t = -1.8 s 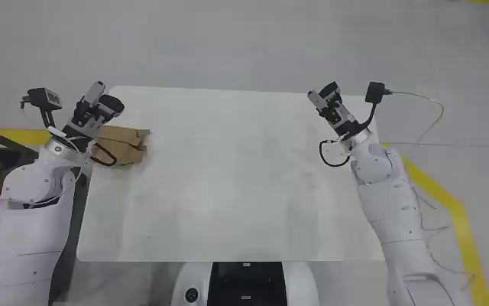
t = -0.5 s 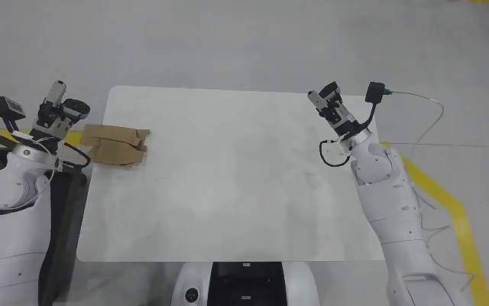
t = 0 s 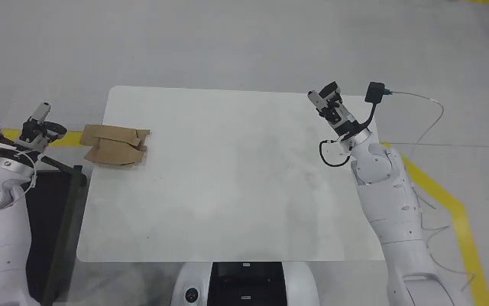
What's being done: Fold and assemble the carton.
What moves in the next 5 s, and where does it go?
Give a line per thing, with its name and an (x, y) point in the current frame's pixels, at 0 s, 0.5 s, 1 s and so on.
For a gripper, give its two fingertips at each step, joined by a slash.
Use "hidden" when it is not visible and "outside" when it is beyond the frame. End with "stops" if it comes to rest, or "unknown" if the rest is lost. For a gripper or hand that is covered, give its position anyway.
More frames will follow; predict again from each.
brown cardboard carton: (115, 145) (115, 145) (115, 145) (115, 145) (115, 145) (117, 140) (120, 135) (122, 130) (142, 121) (172, 121) (191, 121)
robot's left gripper: (58, 124)/(45, 103) (59, 125)/(39, 103) (49, 147)/(49, 122) (78, 151)/(73, 127) (84, 147)/(78, 123) (89, 136)/(87, 123) (84, 118)/(84, 118) (87, 103)/(86, 103) (103, 91)/(103, 91) (141, 88)/(141, 88) (155, 89)/(155, 89)

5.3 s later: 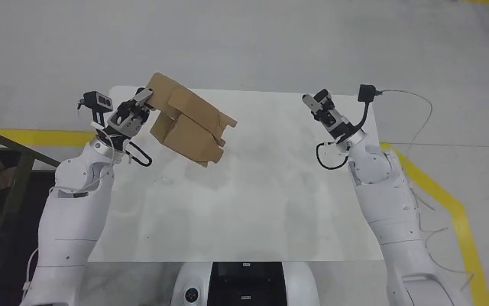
brown cardboard carton: (190, 120) (199, 119) (204, 119) (208, 117) (209, 117) (208, 117) (207, 116) (206, 116) (205, 116) (204, 125) (219, 137)
robot's left gripper: (152, 89)/(152, 89) (160, 91)/(160, 91) (168, 88)/(168, 88) (171, 88)/(171, 88) (173, 90)/(173, 90) (172, 91)/(172, 91) (170, 89)/(170, 89) (170, 89)/(170, 89) (169, 89)/(168, 88) (164, 95)/(153, 87) (153, 111)/(118, 94)
robot's right gripper: (304, 97)/(313, 92) (283, 120)/(272, 121) (268, 128)/(254, 129) (255, 151)/(238, 153) (255, 150)/(232, 149) (260, 147)/(230, 148) (243, 148)/(225, 148) (227, 142)/(220, 145) (218, 141)/(217, 142) (218, 141)/(218, 142) (232, 146)/(232, 146)

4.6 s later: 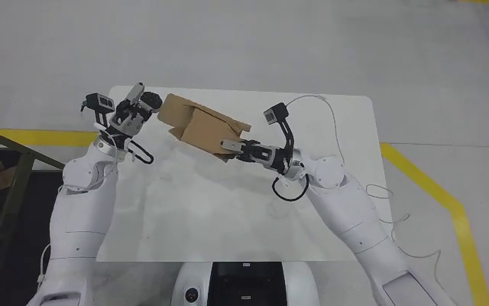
brown cardboard carton: (204, 128) (223, 139) (223, 145) (218, 150) (213, 153) (211, 152) (209, 151) (203, 157) (200, 156) (196, 156) (194, 155)
robot's left gripper: (157, 95)/(139, 84) (158, 118)/(125, 101) (171, 129)/(143, 112) (179, 141)/(156, 123) (191, 152)/(170, 135) (196, 155)/(173, 137) (197, 155)/(173, 136) (193, 149)/(169, 130) (198, 160)/(175, 141) (199, 153)/(197, 151) (195, 148)/(194, 148)
robot's right gripper: (220, 143)/(220, 143) (235, 145)/(235, 145) (234, 147)/(234, 147) (231, 152)/(231, 152) (227, 154)/(227, 154) (224, 155)/(224, 155) (224, 148)/(224, 148) (216, 161)/(216, 161) (212, 159)/(212, 159) (212, 158)/(212, 158) (219, 146)/(212, 158)

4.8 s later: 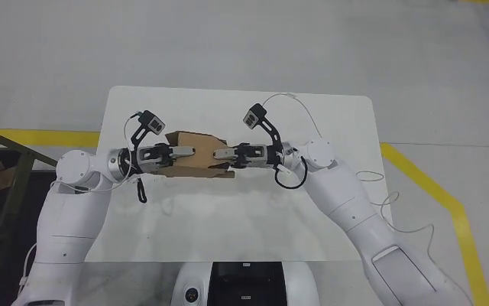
brown cardboard carton: (194, 155) (193, 155) (192, 155) (190, 153) (187, 148) (183, 143) (181, 142) (178, 141) (176, 141) (173, 146) (174, 152)
robot's left gripper: (196, 150)/(195, 150) (197, 150)/(197, 150) (201, 152)/(201, 152) (198, 149)/(198, 148) (186, 139)/(185, 138) (182, 134)/(182, 134) (183, 137)/(183, 137) (182, 132)/(182, 132) (175, 129)/(175, 129) (174, 133)/(174, 133) (178, 141)/(177, 140)
robot's right gripper: (213, 154)/(212, 156) (228, 141)/(213, 158) (217, 144)/(203, 156) (214, 145)/(202, 152) (237, 138)/(221, 146) (236, 144)/(217, 151) (229, 145)/(209, 149) (215, 162)/(192, 164) (220, 147)/(197, 152) (223, 144)/(199, 148) (224, 131)/(204, 136)

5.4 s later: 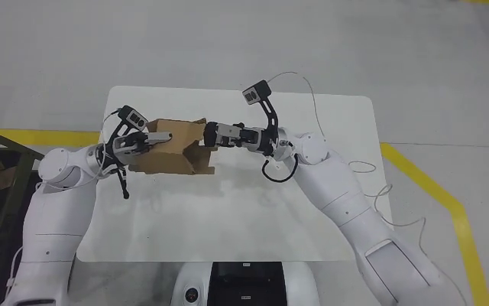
brown cardboard carton: (172, 147) (173, 133) (173, 133) (174, 132) (178, 133) (182, 136) (189, 137) (191, 140) (185, 145) (183, 144) (177, 140)
robot's left gripper: (173, 136)/(173, 136) (172, 123)/(171, 122) (172, 122)/(172, 122) (170, 116)/(170, 116) (181, 126)/(181, 126) (182, 128)/(182, 127) (183, 135)/(164, 125) (181, 142)/(158, 131) (183, 139)/(175, 135) (182, 140)/(182, 140) (174, 135)/(174, 135)
robot's right gripper: (219, 129)/(201, 133) (228, 127)/(215, 132) (230, 125)/(216, 131) (229, 120)/(212, 130) (215, 121)/(204, 126) (198, 125)/(199, 126) (202, 127)/(202, 127) (203, 132)/(203, 133) (203, 134)/(203, 134) (202, 133)/(202, 133) (217, 116)/(212, 126)

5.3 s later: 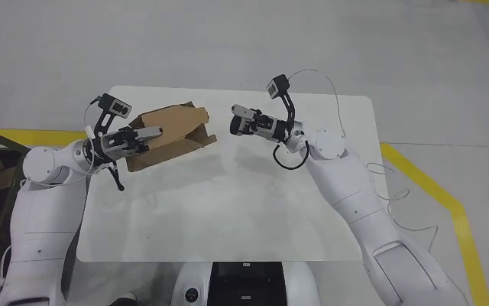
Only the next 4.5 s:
brown cardboard carton: (169, 136) (171, 138) (172, 139) (172, 139) (166, 138) (166, 141) (167, 142) (167, 138) (164, 128) (165, 125)
robot's left gripper: (163, 130)/(163, 130) (168, 130)/(167, 130) (170, 132)/(169, 132) (169, 134)/(168, 133) (161, 132)/(160, 132) (162, 133)/(162, 132) (167, 136)/(166, 136) (165, 133)/(164, 132) (161, 122)/(161, 122) (160, 117)/(160, 117)
robot's right gripper: (234, 108)/(228, 121) (222, 116)/(205, 129) (211, 123)/(191, 138) (209, 119)/(184, 137) (235, 101)/(202, 122) (227, 112)/(196, 132) (210, 121)/(183, 142) (226, 110)/(194, 130) (235, 117)/(201, 135) (224, 129)/(189, 145)

